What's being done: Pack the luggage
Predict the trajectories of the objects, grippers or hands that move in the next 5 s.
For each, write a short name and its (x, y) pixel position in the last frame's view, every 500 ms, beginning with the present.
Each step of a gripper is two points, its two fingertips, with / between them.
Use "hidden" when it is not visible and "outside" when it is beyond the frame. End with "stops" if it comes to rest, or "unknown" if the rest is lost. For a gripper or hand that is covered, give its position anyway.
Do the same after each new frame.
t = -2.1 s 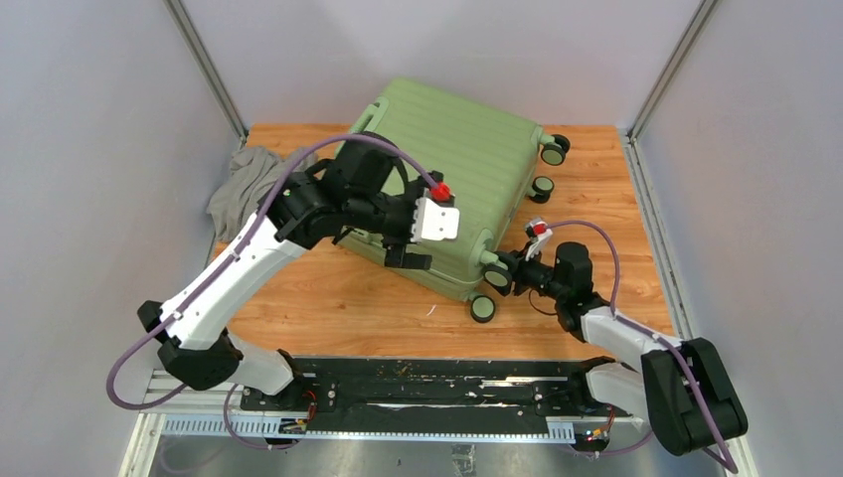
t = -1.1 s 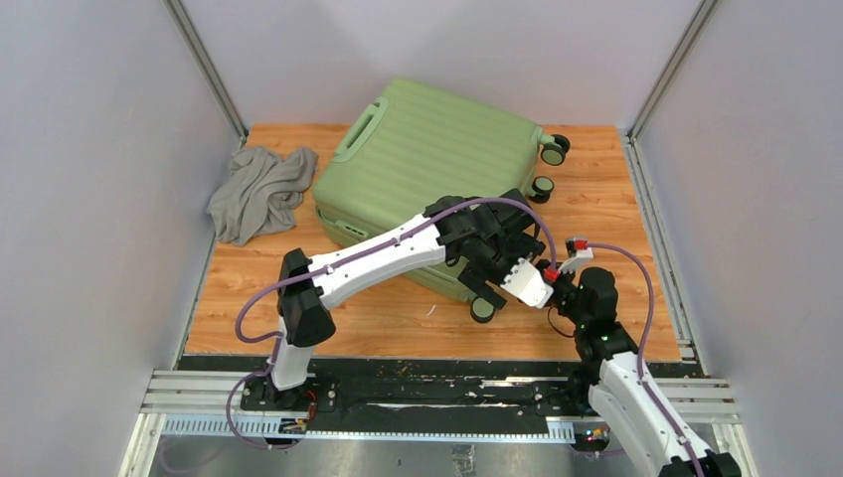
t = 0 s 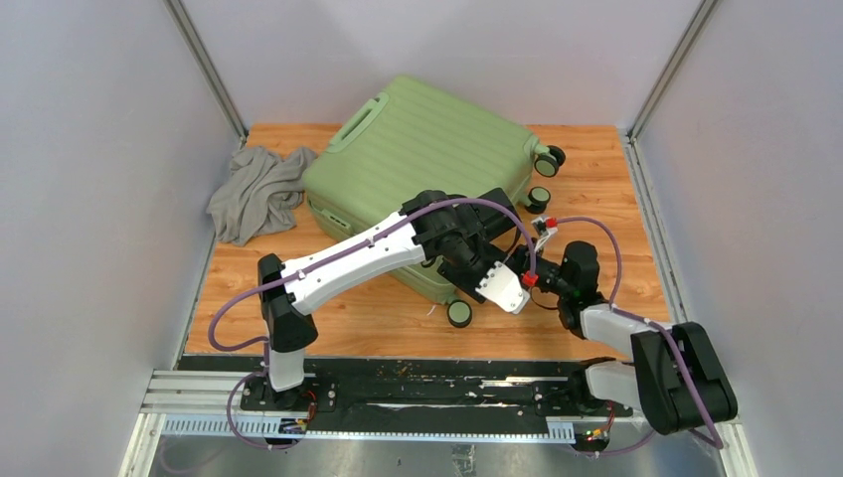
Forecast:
robot's left gripper: (477, 260)/(464, 277) (472, 262)/(459, 279) (471, 262)/(459, 279) (470, 261)/(458, 278) (470, 260)/(459, 278) (474, 260)/(466, 278) (474, 262)/(468, 280) (481, 257)/(480, 276) (508, 236)/(510, 255) (411, 129)/(439, 166) (316, 163)/(351, 180)
robot's right gripper: (479, 270)/(488, 265) (466, 277)/(474, 270) (457, 281)/(462, 274) (458, 276)/(458, 276) (451, 288)/(451, 288) (454, 291)/(454, 291) (458, 292)/(458, 292) (460, 296)/(460, 296) (469, 297)/(469, 297) (463, 305)/(470, 299) (475, 246)/(489, 242)

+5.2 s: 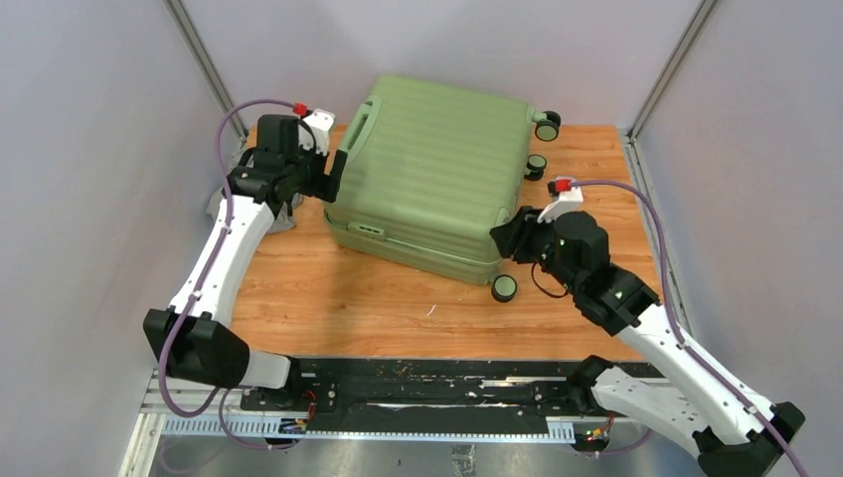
robot's left gripper: (304, 173)/(338, 185) (281, 191)/(312, 197) (295, 198)/(323, 199) (319, 209)/(339, 217) (297, 228)/(323, 233) (291, 212)/(314, 207) (309, 202)/(328, 197) (322, 192)/(322, 192) (317, 178)/(317, 178) (319, 181)/(319, 181) (324, 176)/(324, 176)
robot's right gripper: (493, 229)/(507, 229) (552, 207)/(560, 212) (519, 181)/(524, 185) (508, 161)/(513, 163) (492, 158)/(497, 160) (543, 178)/(553, 183) (551, 243)/(561, 250) (541, 252)/(550, 259) (535, 242)/(542, 249) (530, 237)/(534, 247) (529, 224)/(531, 235)

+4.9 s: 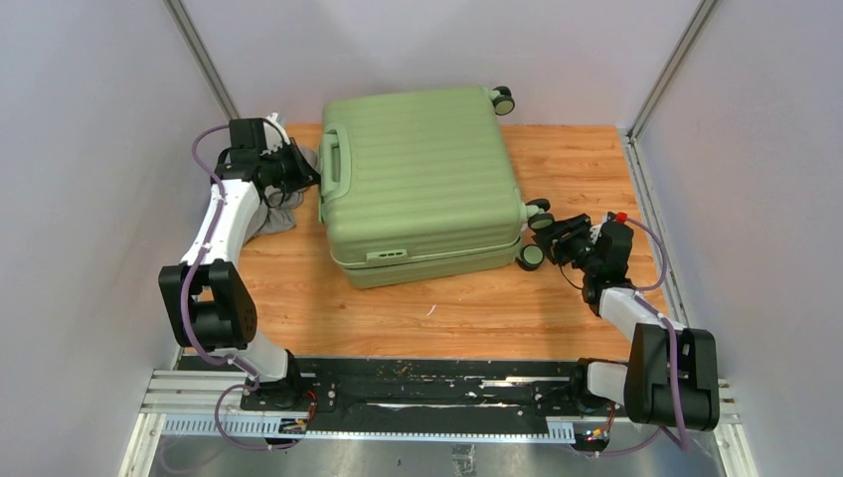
robot's left gripper: (323, 178)/(323, 178) (328, 165)/(328, 165) (318, 172)/(328, 169) (313, 179)/(330, 176) (309, 189)/(331, 191) (337, 194)/(356, 219) (346, 207)/(361, 236) (296, 182)/(324, 195) (305, 207)/(327, 204) (323, 194)/(332, 191) (331, 189)/(331, 188)
robot's right gripper: (531, 224)/(533, 234) (524, 222)/(525, 231) (525, 214)/(525, 219) (530, 214)/(530, 214) (539, 228)/(539, 228) (534, 236)/(534, 236) (528, 242)/(528, 242) (530, 251)/(530, 251) (530, 252)/(530, 252) (524, 268)/(525, 268) (530, 258)/(532, 259)

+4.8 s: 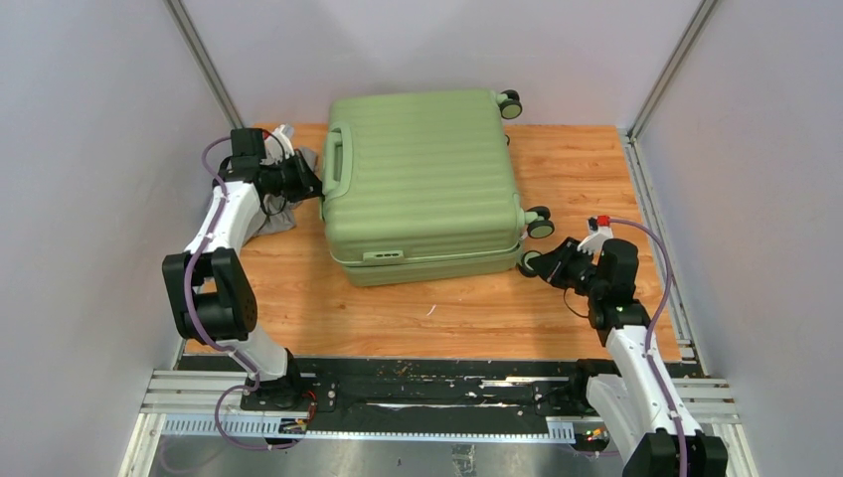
green hard-shell suitcase: (424, 187) (428, 185) (434, 182) (437, 183) (435, 182) (428, 179) (423, 174) (420, 173) (412, 172) (406, 174) (404, 174)
robot's left gripper: (330, 190)/(330, 189) (334, 182)/(334, 181) (339, 177)/(340, 176) (344, 193)/(344, 193) (342, 190)/(342, 190) (337, 181)/(337, 180) (331, 177)/(332, 177) (331, 177)/(332, 177) (320, 172)/(320, 172) stops
robot's right gripper: (529, 260)/(531, 261) (534, 232)/(537, 233) (538, 223)/(543, 225) (536, 238)/(544, 239) (529, 249)/(542, 251) (498, 256)/(510, 254) (514, 248)/(527, 246) (519, 257)/(530, 261) (504, 255)/(510, 257) (488, 250)/(504, 243) (480, 249)/(490, 239)

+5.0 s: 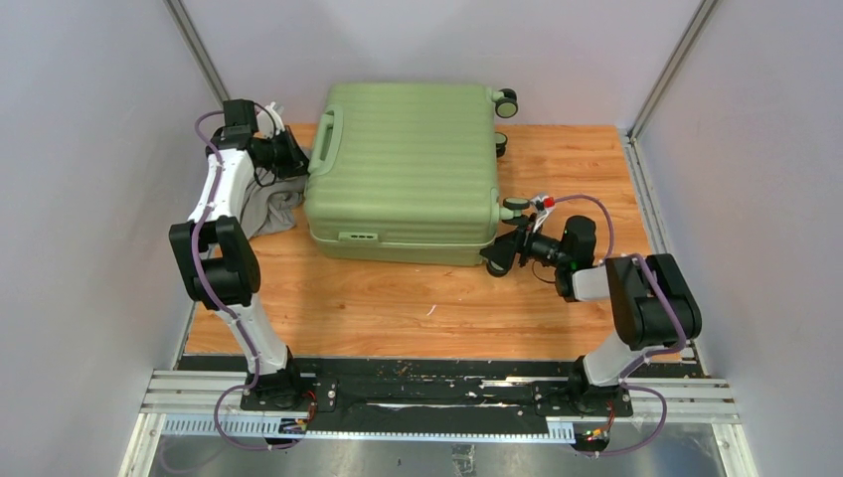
robot's left gripper: (317, 169)/(317, 169) (313, 167)/(314, 167) (313, 167)/(314, 167) (314, 160)/(314, 160) (312, 143)/(312, 143) (354, 140)/(375, 169) (467, 229)/(448, 271) (494, 227)/(474, 263) (481, 243)/(476, 261) (481, 240)/(478, 258) (484, 237)/(482, 256)
robot's right gripper: (480, 250)/(492, 240) (478, 247)/(481, 243) (479, 246)/(479, 246) (477, 256)/(477, 256) (468, 277)/(468, 277) stops

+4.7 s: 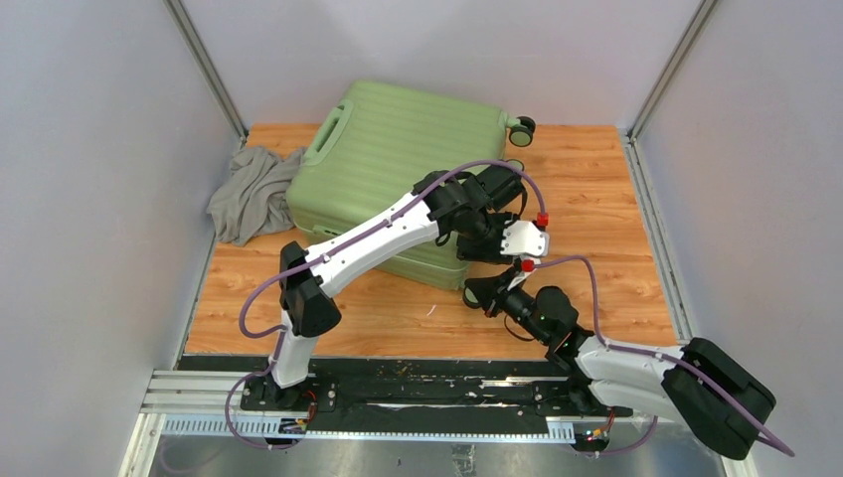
robot's left gripper: (483, 239)/(480, 257) (486, 236)/(483, 254) (487, 227)/(486, 246) (485, 225)/(486, 243) (497, 224)/(498, 242) (516, 213)/(518, 231) (516, 213)/(518, 231) (516, 213)/(518, 231) (515, 212)/(517, 230) (511, 209)/(513, 227) (510, 208)/(511, 226)
robot's right gripper: (465, 280)/(465, 280) (462, 280)/(462, 280) (461, 273)/(461, 273) (458, 269)/(458, 269) (469, 272)/(469, 272) (431, 286)/(431, 286) (490, 274)/(515, 268) (486, 261)/(503, 255) (479, 258)/(490, 251) stops

